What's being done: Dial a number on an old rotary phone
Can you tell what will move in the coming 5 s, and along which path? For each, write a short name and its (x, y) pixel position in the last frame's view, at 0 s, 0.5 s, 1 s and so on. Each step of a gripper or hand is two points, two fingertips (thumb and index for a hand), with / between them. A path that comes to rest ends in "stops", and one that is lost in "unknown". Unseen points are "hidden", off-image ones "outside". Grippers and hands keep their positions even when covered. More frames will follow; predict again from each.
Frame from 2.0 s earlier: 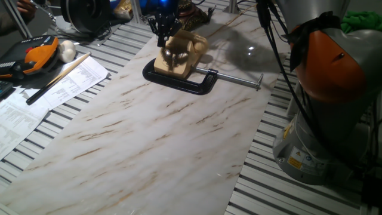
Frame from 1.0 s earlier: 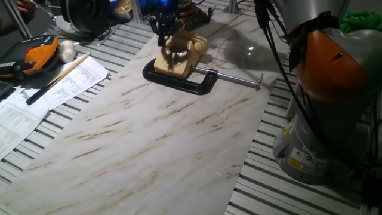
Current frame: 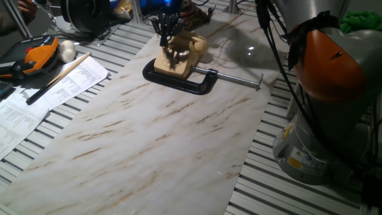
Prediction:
small wooden stick: (165, 44) (166, 44) (167, 44) (168, 44) (169, 47) (170, 50) (169, 48) (164, 44) (162, 39) stops
human hand on the left: (36, 8)/(34, 2) (36, 8)/(34, 2) (37, 8)/(35, 2) (38, 8)/(36, 2) (38, 9)/(36, 3) (38, 10)/(35, 3) (36, 9)/(33, 3) (31, 6)/(29, 2) (29, 3)/(27, 1) stops
gripper: (162, 46)/(164, 46) (163, 46)/(165, 46) (165, 46)/(167, 46) (166, 45)/(168, 45) (168, 47)/(170, 47) (169, 52)/(171, 52) (167, 50)/(169, 51) (162, 46)/(164, 47) (160, 38)/(162, 39) stops

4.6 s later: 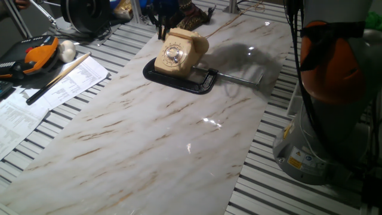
small wooden stick: (162, 38) (163, 37) (164, 37) (164, 37) (166, 35) (167, 33) (168, 32) (168, 31) (169, 31) (168, 31) (167, 34)
human hand on the right: outside outside outside (154, 28)/(158, 25) (156, 29)/(161, 26) (157, 30)/(163, 27) (154, 30)/(163, 27) (147, 31)/(160, 27) (86, 26)/(98, 23) (24, 19)/(36, 14) outside
gripper: (161, 38)/(163, 39) (161, 38)/(163, 38) (161, 38)/(163, 39) (162, 35)/(165, 36) (163, 34)/(166, 34) (164, 33)/(167, 33) (166, 32)/(169, 32) (167, 31)/(169, 32) (167, 31)/(170, 31) (167, 28)/(169, 28) (163, 33)/(165, 34)

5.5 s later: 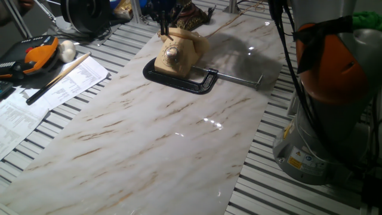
small wooden stick: (167, 36) (168, 37) (169, 39) (170, 40) (171, 40) (171, 40) (172, 40) (175, 42) (175, 43) (175, 45) (175, 47)
human hand on the left: (32, 3)/(30, 0) (34, 4)/(31, 1) (34, 5)/(32, 1) (36, 5)/(34, 1) (37, 5)/(35, 1) (38, 5)/(35, 1) (38, 6)/(36, 1) (39, 7)/(36, 1) stops
gripper: (164, 34)/(166, 34) (165, 37)/(167, 37) (165, 38)/(168, 38) (166, 39)/(169, 39) (168, 39)/(170, 39) (168, 39)/(171, 39) (171, 39)/(173, 40) (173, 43)/(175, 43) (174, 44)/(176, 44) (173, 46)/(176, 46) (173, 48)/(175, 48)

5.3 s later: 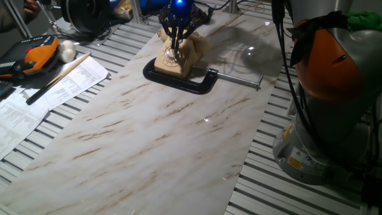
small wooden stick: (175, 48) (175, 48) (175, 49) (175, 50) (174, 50) (172, 48) (167, 42) (164, 37) (164, 36) (163, 37) (160, 39)
human hand on the left: (39, 10)/(36, 3) (39, 10)/(36, 3) (39, 10)/(36, 3) (39, 10)/(36, 4) (38, 10)/(36, 4) (36, 9)/(33, 3) (31, 7)/(28, 1) (27, 4)/(25, 1) stops
gripper: (173, 48)/(175, 49) (173, 50)/(175, 50) (173, 50)/(175, 50) (173, 51)/(176, 51) (173, 52)/(175, 53) (170, 51)/(173, 52) (164, 45)/(167, 46) (162, 45)/(165, 46) (162, 45)/(165, 45) (162, 45)/(165, 44) (160, 49)/(162, 48)

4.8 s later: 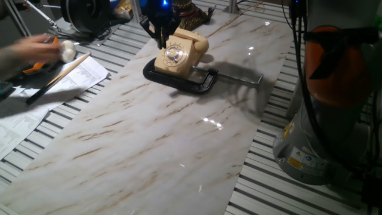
small wooden stick: (162, 38) (158, 40) (154, 42) (154, 43) (154, 44) (154, 44) (154, 44) (155, 45) (160, 40) (165, 33) (167, 28)
human hand on the right: (50, 36)/(62, 46) (117, 27)/(130, 41) (145, 32)/(150, 41) (148, 37)/(151, 44) (149, 40)/(152, 45) (150, 42)/(153, 46) (151, 43)/(155, 47) (140, 44)/(147, 51) (78, 35)/(84, 44) (23, 26)/(27, 34) outside
gripper: (161, 47)/(163, 47) (160, 47)/(162, 47) (160, 48)/(162, 47) (160, 48)/(162, 47) (160, 48)/(162, 47) (158, 49)/(164, 46) (159, 48)/(163, 46) (160, 47)/(162, 46) (163, 40)/(165, 39) (167, 35)/(169, 34) (168, 29)/(171, 28)

